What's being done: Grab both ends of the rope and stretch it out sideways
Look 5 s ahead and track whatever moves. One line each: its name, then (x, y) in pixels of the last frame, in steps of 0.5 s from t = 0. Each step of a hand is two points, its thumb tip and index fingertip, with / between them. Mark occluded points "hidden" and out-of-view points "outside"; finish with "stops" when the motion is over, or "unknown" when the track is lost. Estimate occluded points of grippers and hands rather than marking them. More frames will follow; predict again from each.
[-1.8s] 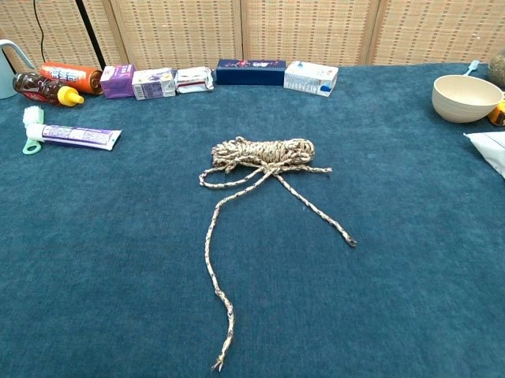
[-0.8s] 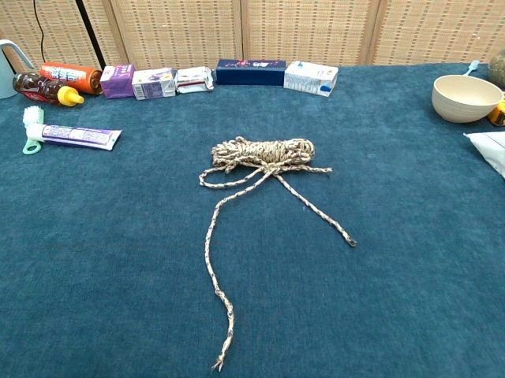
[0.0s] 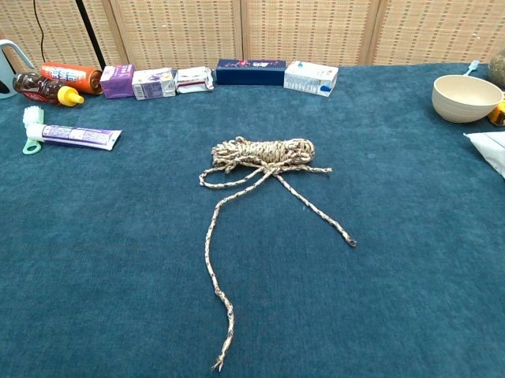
right robot hand: outside outside (503, 146)/(481, 97) (412, 167)/(382, 120) (358, 191)/(329, 147) (321, 214)/(293, 173) (325, 229)/(296, 185) (328, 236)/(300, 193) (334, 236)/(308, 195) (346, 223)/(324, 188) (354, 216)/(337, 189)

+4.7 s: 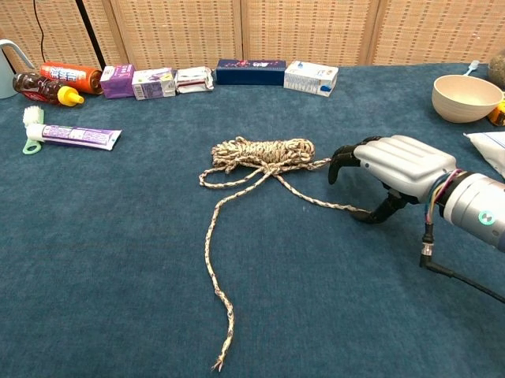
left robot hand: outside outside outside outside outside outside outside outside outside (10, 208)/(57, 175) (110, 248)/(150, 223)
right robot hand: (353, 214)/(331, 183) (355, 216)/(339, 192) (352, 212)/(340, 193) (350, 207)/(341, 191) (348, 208)/(340, 194) (354, 206)/(349, 198) (355, 201)/(351, 197) (353, 201)/(350, 196) stops

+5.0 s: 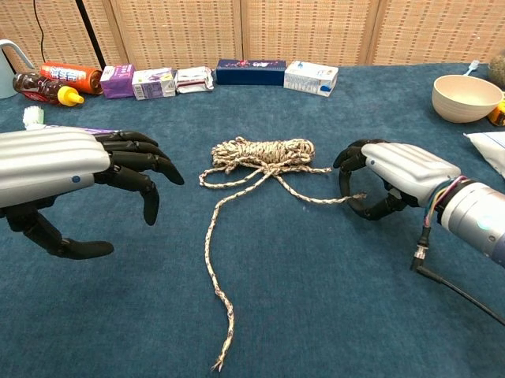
left robot hand: (110, 248)/(150, 223) (159, 272)/(191, 251) (180, 286)/(208, 273) (197, 295)/(224, 284) (212, 300)/(239, 287) (223, 301)/(245, 293) (229, 300)/(239, 298) (226, 297)/(234, 297) (218, 288)/(225, 290) (201, 274)/(207, 276) (176, 256)/(182, 258)
right robot hand: (350, 201)/(346, 197) (354, 201)/(350, 197) (358, 204)/(354, 200) (361, 205)/(357, 201) (362, 205)/(358, 201) (364, 204)/(360, 200) (366, 203)/(362, 199) (365, 203)/(362, 199) (365, 203)/(361, 199) (361, 199)/(357, 195) (363, 191)/(359, 187)

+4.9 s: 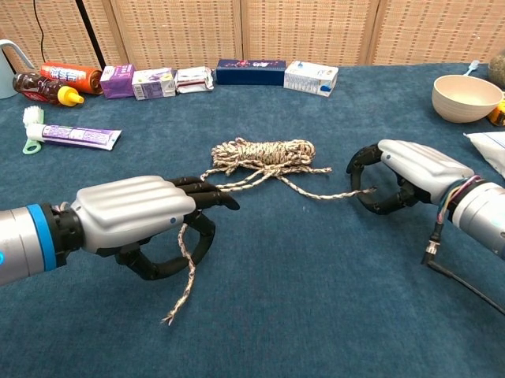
beige braided rope bundle: (258, 171) (254, 168) (251, 165) (251, 162) (254, 157) (257, 161) (259, 159) (258, 161) (255, 161) (254, 161) (255, 171)
left robot hand: (186, 261)/(192, 264) (134, 233)/(141, 235) (69, 202)/(76, 201) (17, 178)/(23, 177) outside outside outside outside (3, 123)/(11, 124) (65, 131)/(73, 129) (80, 147)/(121, 77)
right robot hand: (360, 195)/(356, 191) (376, 179)/(372, 174) (400, 166)/(396, 161) (428, 155)/(424, 149) (458, 144)/(454, 139) (488, 135)/(485, 129) outside (481, 124)/(476, 120) (434, 129)/(430, 124) (388, 143)/(383, 138) (396, 146)/(372, 103)

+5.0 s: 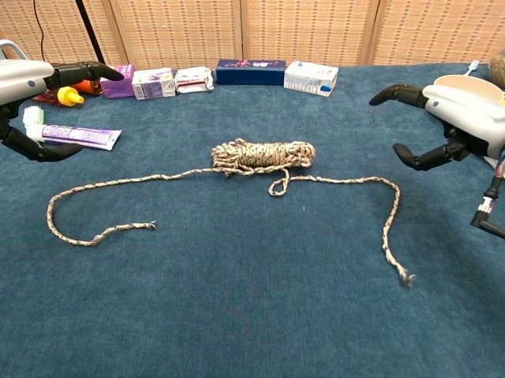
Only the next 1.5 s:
right robot hand: (396, 146)/(372, 103) (457, 142)/(435, 97) (503, 138)/(485, 92) outside

